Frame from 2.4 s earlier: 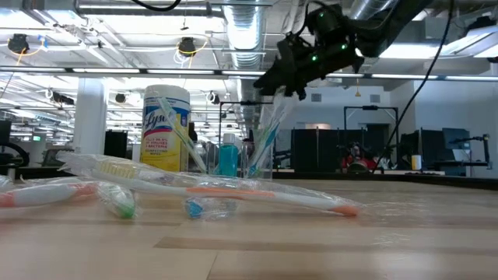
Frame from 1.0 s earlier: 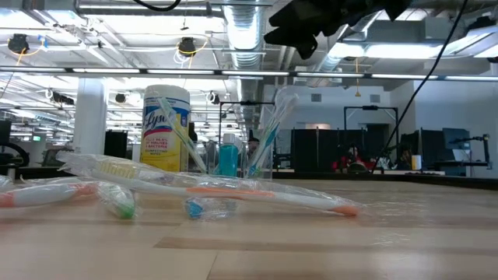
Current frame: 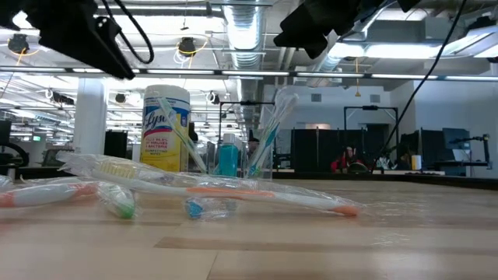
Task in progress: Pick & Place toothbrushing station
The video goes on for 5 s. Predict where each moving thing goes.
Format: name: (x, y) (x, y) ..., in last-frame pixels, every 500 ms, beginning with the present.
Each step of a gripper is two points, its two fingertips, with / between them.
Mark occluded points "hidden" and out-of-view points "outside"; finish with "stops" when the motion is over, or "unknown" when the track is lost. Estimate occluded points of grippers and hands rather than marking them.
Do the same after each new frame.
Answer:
wrapped purple and white toothbrush: hidden hidden hidden hidden (131, 174) (132, 171) (144, 153) (167, 115) (181, 90) (188, 77) (195, 64)
robot's left gripper: (135, 77)/(128, 77) (115, 136)/(106, 139) (100, 156)/(86, 164) (86, 171)/(70, 180) (77, 176)/(65, 182) (74, 178)/(70, 179) (77, 175)/(75, 176) (108, 134)/(106, 134) (109, 109)/(108, 107) (131, 91)/(131, 88) (141, 78)/(141, 74)
robot's right gripper: (281, 30)/(275, 43) (281, 30)/(275, 43) (281, 30)/(275, 43) (281, 31)/(275, 42) (281, 31)/(275, 42) (281, 31)/(275, 42) (281, 31)/(275, 42) (281, 31)/(275, 42) (276, 24)/(271, 35) (279, 6)/(274, 11) (266, 18)/(262, 16)

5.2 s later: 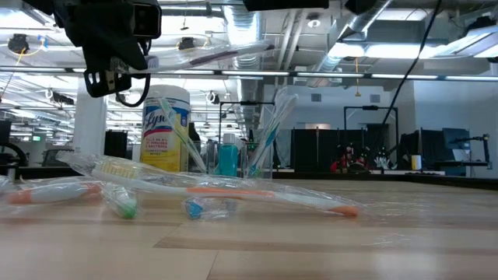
wrapped purple and white toothbrush: (198, 59) (200, 55) (203, 50) (206, 44) (209, 36) (212, 28) (214, 27) (222, 33) (230, 42) (239, 51) (243, 72)
robot's left gripper: (143, 76)/(143, 72) (148, 70)/(148, 66) (150, 67)/(150, 63) (158, 47)/(158, 42) (157, 36)/(157, 31) (157, 34)/(157, 28) (159, 36)/(159, 23) (164, 21)/outside (169, 5)/outside outside outside
robot's right gripper: (246, 9)/(243, 3) (216, 37)/(213, 24) (206, 43)/(202, 19) (206, 45)/(202, 26) (206, 46)/(202, 28) (206, 43)/(203, 34) (208, 45)/(207, 43) (209, 45)/(208, 43) (206, 48)/(206, 47) (218, 67)/(217, 67) (220, 86)/(220, 85)

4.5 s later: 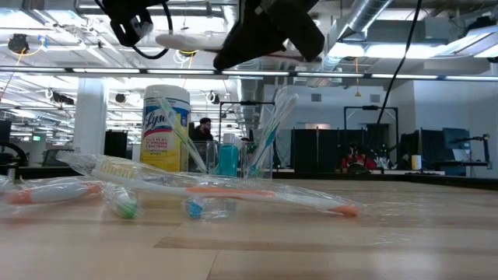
wrapped purple and white toothbrush: (239, 51) (243, 72) (257, 50) (258, 29) (265, 16) (272, 4) stops
robot's right gripper: (218, 67)/(217, 67) (220, 86)/(220, 85) (232, 65)/(232, 64) (224, 33)/(224, 33) (226, 29)/(226, 30) outside/(232, 0) outside outside outside outside outside

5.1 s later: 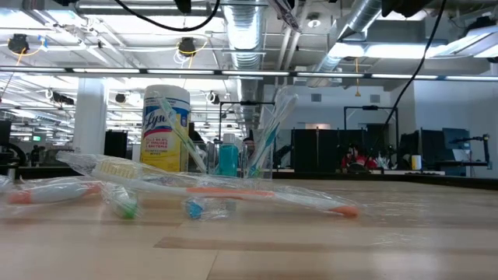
wrapped purple and white toothbrush: (274, 2) (272, 2) (271, 2) (260, 9) (247, 18) (220, 34) (207, 48) (202, 61) (199, 74) (199, 81) (199, 86)
robot's left gripper: outside outside outside outside outside (213, 0)/outside (205, 24)/(205, 23) (203, 46)/(203, 45) (201, 58)/(202, 57) (202, 67)/(203, 67) (204, 74)/(204, 73)
robot's right gripper: outside outside outside outside outside/(226, 14) (225, 12)/(228, 25) stops

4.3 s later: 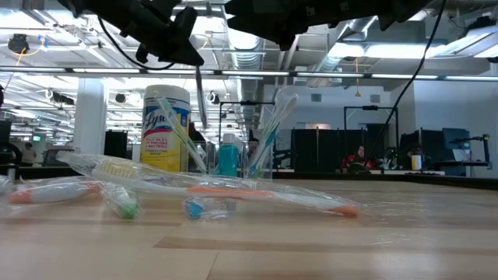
wrapped purple and white toothbrush: (198, 79) (199, 84) (199, 90) (199, 96) (199, 103) (197, 112) (195, 120) (193, 127) stops
robot's left gripper: (201, 63)/(202, 63) (203, 71)/(204, 71) (202, 76)/(203, 76) (202, 77)/(204, 77) (199, 82)/(203, 80) (196, 82)/(203, 80) (198, 77)/(203, 75) (200, 92)/(205, 92) (201, 83)/(206, 82) (203, 58)/(206, 55) (199, 29)/(199, 24)

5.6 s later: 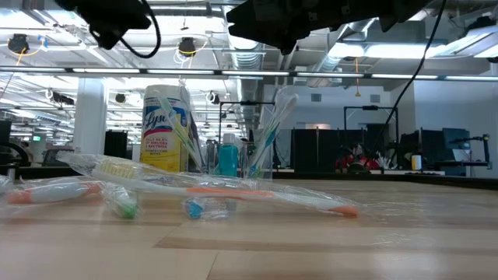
robot's left gripper: (151, 24)/(147, 15) (85, 68)/(75, 58) (33, 102)/(18, 92) (10, 121)/(1, 110) outside outside outside outside outside/(1, 176) (20, 185)/(24, 178) (65, 184)/(72, 177)
robot's right gripper: (227, 20)/(229, 31) (227, 20)/(229, 32) (227, 20)/(229, 31) (227, 20)/(229, 32) (227, 20)/(229, 32) (230, 32)/(232, 42) stops

